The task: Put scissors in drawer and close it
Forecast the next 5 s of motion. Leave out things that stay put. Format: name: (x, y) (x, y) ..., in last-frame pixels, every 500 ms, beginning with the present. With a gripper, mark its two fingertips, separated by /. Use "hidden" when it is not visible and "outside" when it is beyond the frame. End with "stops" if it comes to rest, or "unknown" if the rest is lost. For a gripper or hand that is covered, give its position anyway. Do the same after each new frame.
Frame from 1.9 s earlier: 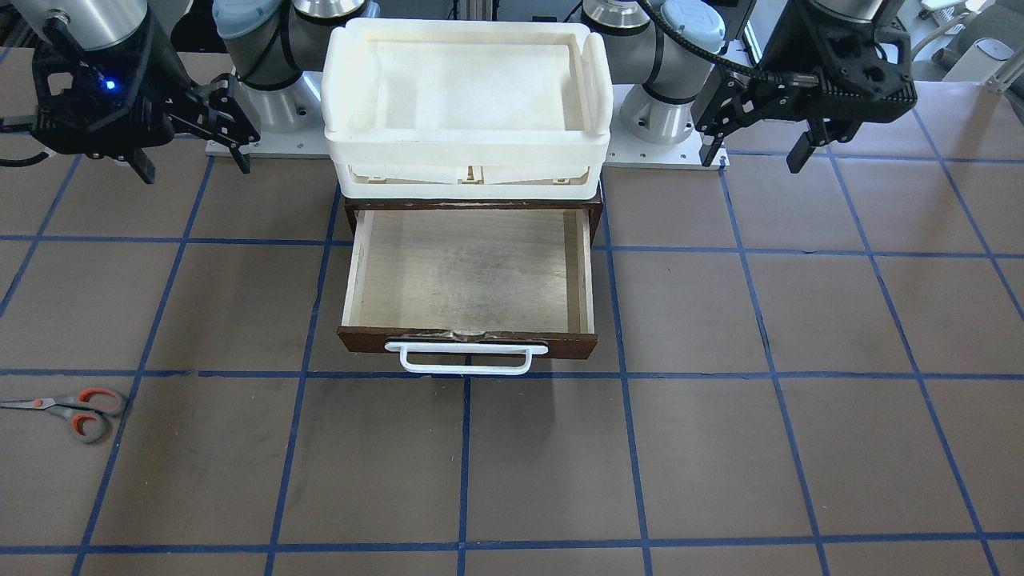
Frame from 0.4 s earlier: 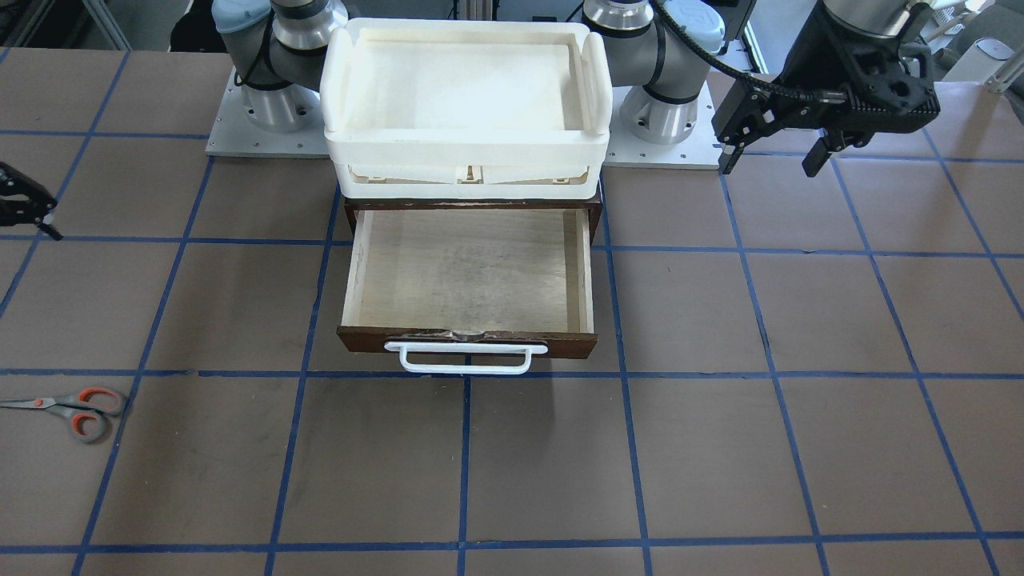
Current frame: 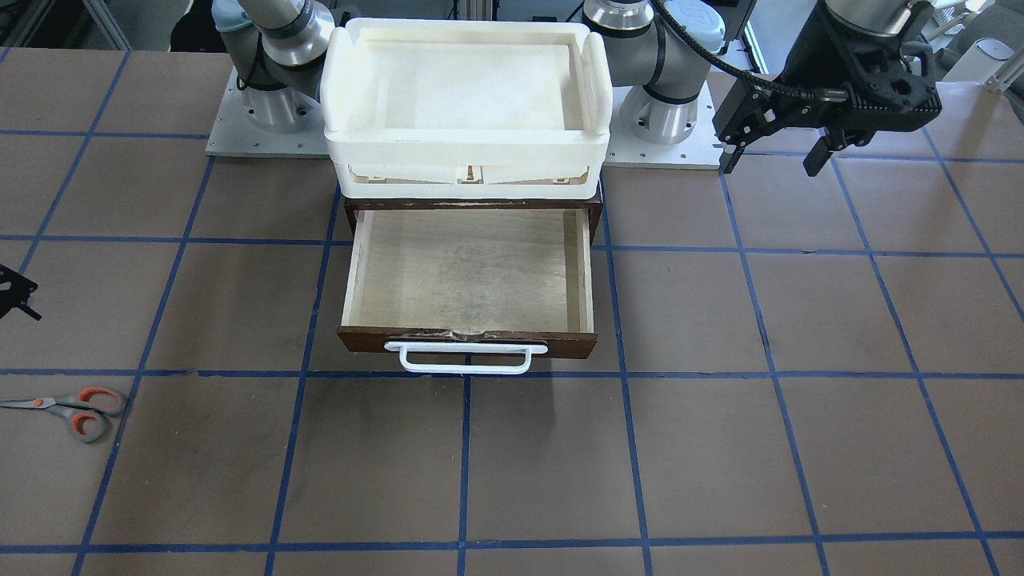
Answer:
left gripper: (0, 338)/(40, 318) (20, 402)/(63, 358) (31, 424)/(72, 377) (38, 422)/(71, 383) (44, 420)/(71, 389) (42, 420)/(64, 395) (38, 422)/(61, 396) (37, 425)/(65, 393) (36, 429)/(68, 387) (34, 430)/(64, 390) (33, 429)/(57, 396)

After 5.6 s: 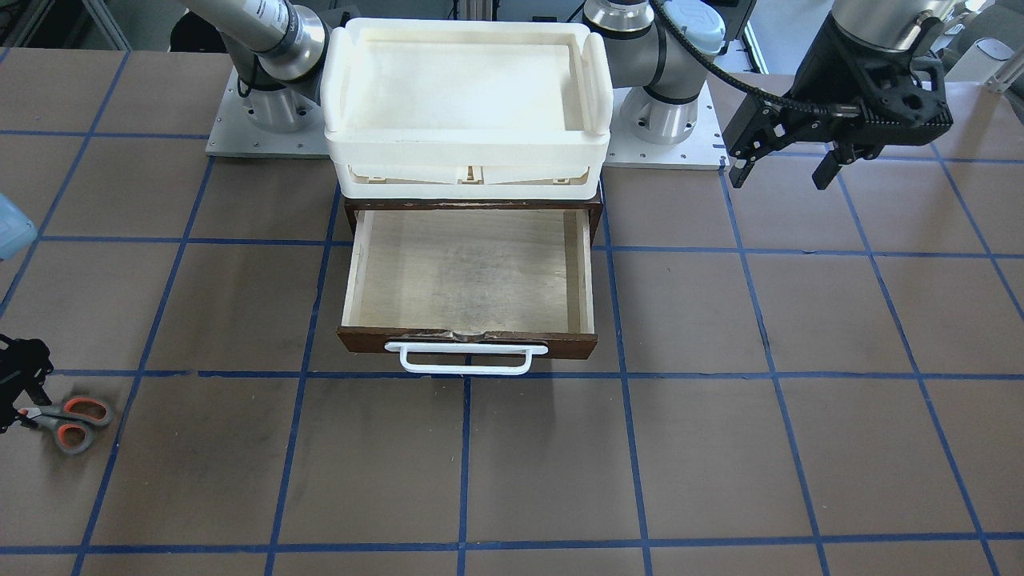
scissors with orange and grey handles: (53, 419) (38, 405) (144, 362) (263, 316) (382, 270) (453, 265) (486, 267) (490, 269) (493, 283) (494, 294) (494, 294)
left gripper: (32, 427)/(48, 403) (15, 414)/(32, 393) (118, 372)/(131, 353) (235, 326)/(243, 310) (351, 281)/(355, 266) (427, 276)/(429, 262) (467, 277)/(467, 263) (475, 278)/(475, 265) (478, 290)/(478, 272) (437, 286)/(454, 264) (353, 256)/(403, 234)
right gripper: (736, 187)/(819, 189) (736, 186)/(821, 187) (739, 186)/(824, 187) (742, 186)/(827, 186) (745, 186)/(830, 186) (746, 186)/(830, 186) (746, 188)/(830, 188) (747, 194)/(830, 194) (750, 202)/(832, 201) (736, 229)/(819, 229) (703, 276)/(788, 279)

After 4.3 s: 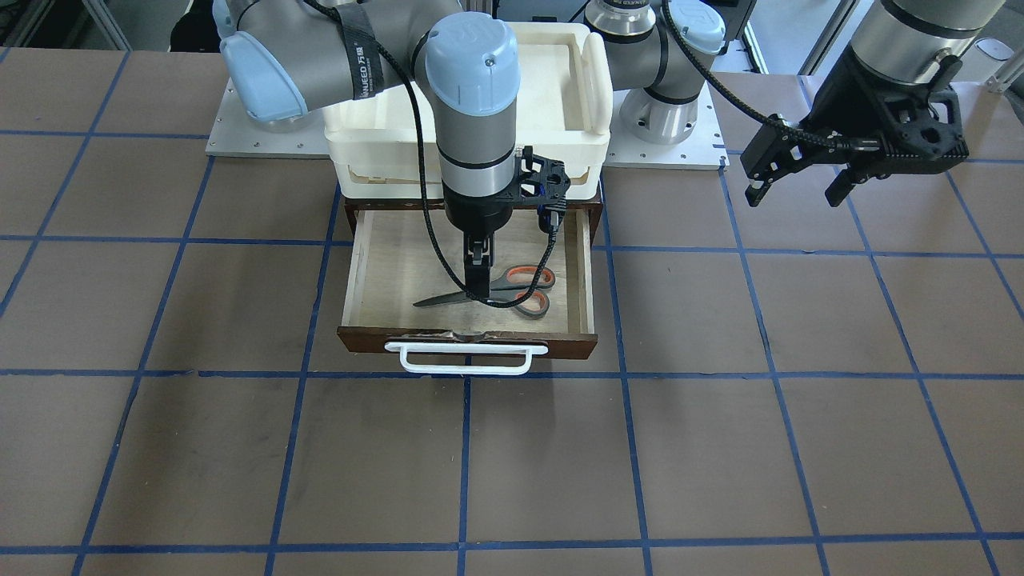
scissors with orange and grey handles: (494, 294) (494, 294) (494, 294) (494, 294) (494, 294) (494, 294) (494, 294) (495, 292) (496, 286) (497, 278) (497, 269)
wooden drawer with white handle: (469, 285) (469, 285) (469, 285) (469, 285) (469, 285) (469, 285) (469, 285) (470, 283) (472, 278) (473, 270) (474, 262)
left gripper: (477, 301)/(478, 278) (393, 270)/(427, 248) (309, 239)/(376, 218) (225, 209)/(325, 188) (218, 176)/(316, 166) (223, 162)/(318, 160) (236, 164)/(328, 164) (243, 166)/(335, 165) (240, 166)/(333, 166) stops
right gripper: (752, 206)/(834, 205) (719, 254)/(802, 256) (685, 302)/(771, 306) (652, 349)/(740, 357) (565, 402)/(646, 417) (511, 427)/(584, 444) (492, 414)/(560, 431) (488, 387)/(555, 404) (490, 366)/(555, 384) (491, 356)/(556, 373) (492, 345)/(557, 363)

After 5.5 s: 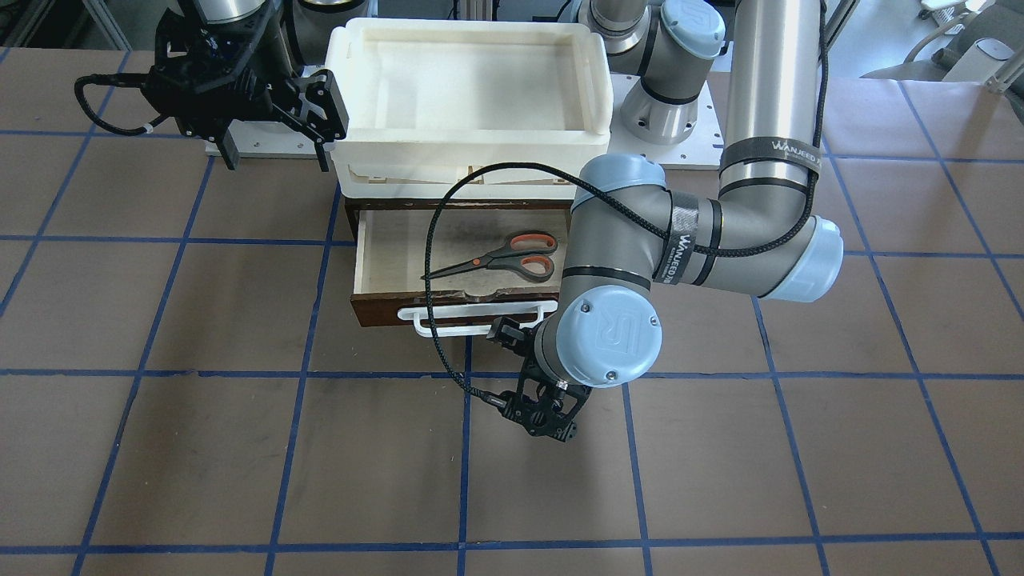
scissors with orange and grey handles: (498, 261) (498, 253) (498, 246) (498, 239) (498, 231) (498, 226) hidden hidden hidden hidden hidden
wooden drawer with white handle: (475, 254) (476, 247) (476, 240) (477, 232) (477, 224) (477, 216) (477, 208) (475, 202) (474, 197) stops
right gripper: (493, 334)/(558, 352) (494, 325)/(559, 342) (496, 315)/(560, 333) (498, 306)/(562, 323) (499, 295)/(563, 313) (501, 284)/(564, 301) (505, 272)/(567, 289) (508, 263)/(570, 281) (510, 254)/(573, 272) (513, 251)/(578, 269) (516, 255)/(586, 273)

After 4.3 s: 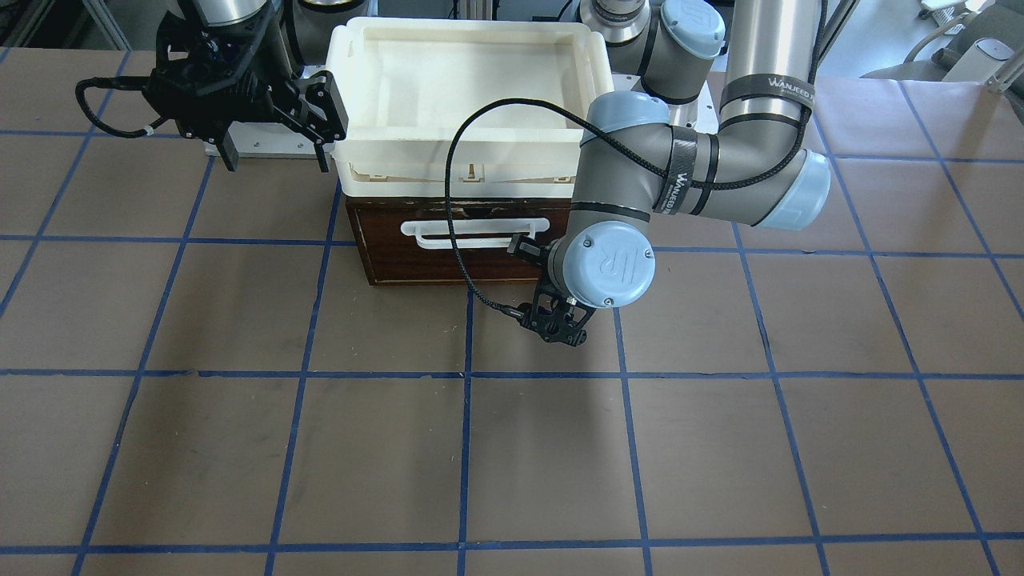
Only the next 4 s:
right gripper: (512, 250)/(574, 267) (515, 253)/(582, 271) (545, 255)/(619, 272) (627, 250)/(711, 266) (679, 245)/(768, 259) (691, 238)/(781, 250) (703, 231)/(793, 240) stops

